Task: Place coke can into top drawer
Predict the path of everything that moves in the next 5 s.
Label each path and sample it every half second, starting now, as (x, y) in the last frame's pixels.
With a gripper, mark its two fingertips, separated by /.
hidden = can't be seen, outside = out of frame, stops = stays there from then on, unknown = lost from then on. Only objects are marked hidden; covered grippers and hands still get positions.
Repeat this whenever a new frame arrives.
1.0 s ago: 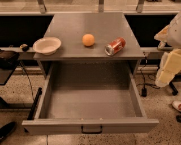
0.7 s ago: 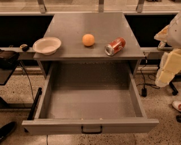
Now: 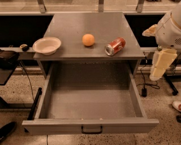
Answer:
red coke can: (115, 46) (115, 46) (115, 46) (115, 46) (115, 46) (117, 47) (119, 48) (123, 48) (133, 50) (134, 59) (127, 65)
robot gripper with yellow fingers: (143, 34)/(153, 80) (132, 30)/(150, 69) (125, 28)/(148, 61) (114, 33)/(141, 60) (106, 39)/(133, 61) (106, 46)/(124, 60) (108, 49)/(120, 59) (111, 48)/(121, 59) (120, 47)/(126, 61) (121, 55)/(125, 68) (115, 62)/(119, 74)

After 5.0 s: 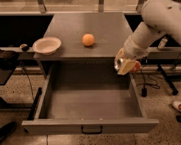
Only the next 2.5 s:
red coke can: (127, 65) (119, 80) (113, 90) (110, 97) (109, 98) (109, 99)
robot gripper with yellow fingers: (115, 62)/(119, 74) (108, 76)/(110, 87) (103, 87)/(105, 97) (100, 93)/(101, 104) (99, 93)/(100, 106) (99, 93)/(100, 108)

